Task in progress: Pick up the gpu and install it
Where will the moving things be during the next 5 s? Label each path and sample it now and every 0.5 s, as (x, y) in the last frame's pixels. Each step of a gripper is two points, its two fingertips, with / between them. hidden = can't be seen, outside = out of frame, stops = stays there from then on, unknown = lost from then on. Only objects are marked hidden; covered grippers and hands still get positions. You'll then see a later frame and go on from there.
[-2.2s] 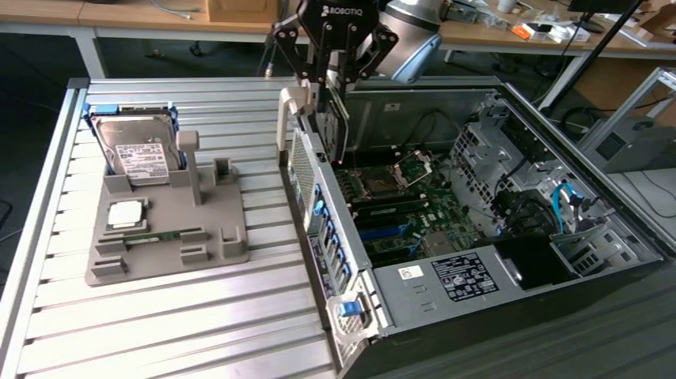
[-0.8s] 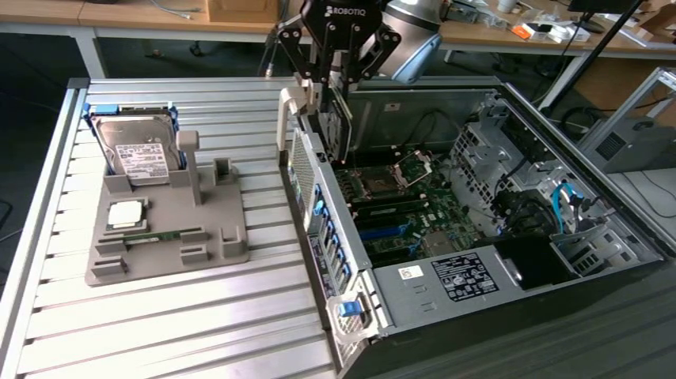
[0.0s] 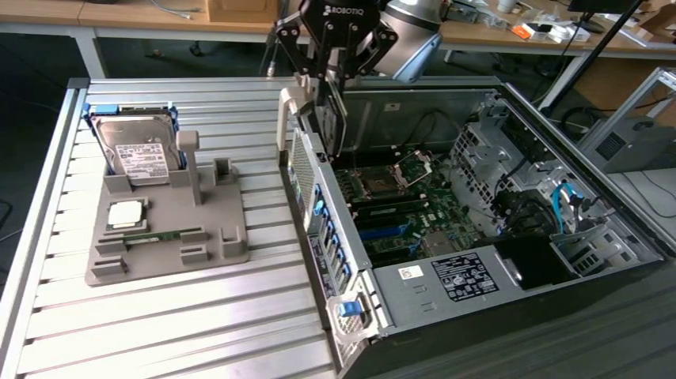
graphics card: (333, 113) (334, 112) (335, 112) (336, 111) (337, 111) (340, 110) (343, 110) (346, 109) (349, 109) stops
gripper: (334, 100)/(320, 100) (333, 98)/(319, 98) (333, 98)/(319, 98) (335, 98)/(321, 98) (338, 98)/(325, 98) (342, 98)/(329, 98) (346, 98)/(332, 98) (348, 98)/(335, 98) (351, 98)/(338, 98) stops

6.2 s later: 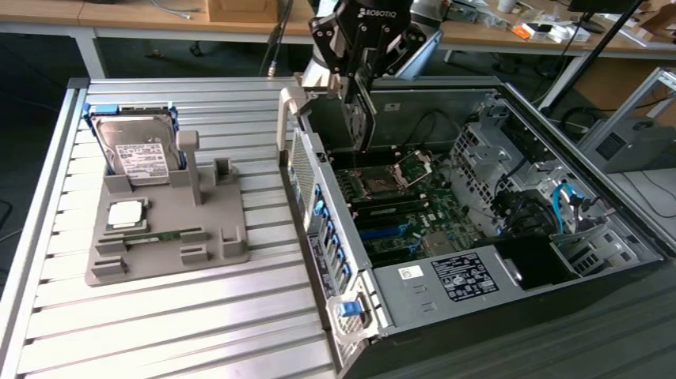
graphics card: (359, 109) (362, 109) (364, 109) (367, 109) (370, 109) (372, 109) (374, 109) (377, 109) stops
gripper: (361, 98)/(348, 98) (363, 98)/(350, 98) (365, 98)/(352, 98) (368, 98)/(355, 98) (370, 98)/(357, 98) (372, 98)/(359, 98) (374, 98)/(361, 98) (377, 98)/(364, 98) stops

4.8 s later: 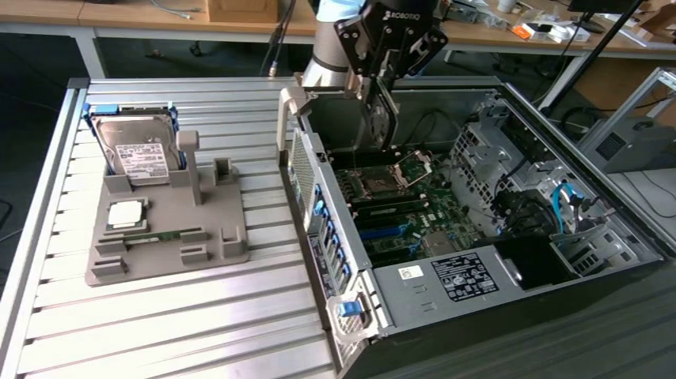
graphics card: (380, 109) (382, 109) (384, 109) (387, 109) (389, 109) (391, 109) (393, 109) (395, 109) (397, 109) stops
gripper: (381, 98)/(368, 98) (383, 98)/(370, 98) (385, 98)/(372, 98) (387, 98)/(374, 98) (389, 98)/(376, 98) (390, 98)/(378, 98) (392, 99)/(380, 99) (394, 99)/(382, 99) (396, 99)/(384, 99) stops

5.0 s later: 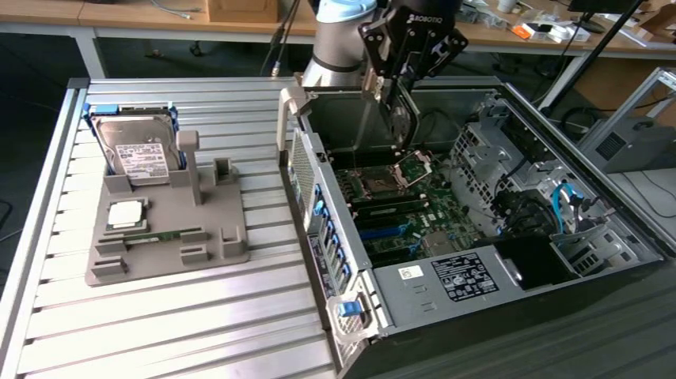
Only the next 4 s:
graphics card: (401, 109) (404, 110) (405, 111) (407, 111) (409, 111) (411, 111) stops
gripper: (400, 99)/(388, 99) (402, 99)/(390, 99) (404, 99)/(392, 99) (405, 99)/(393, 99) (407, 99)/(395, 99) (410, 99)/(398, 99) (414, 100)/(402, 100) stops

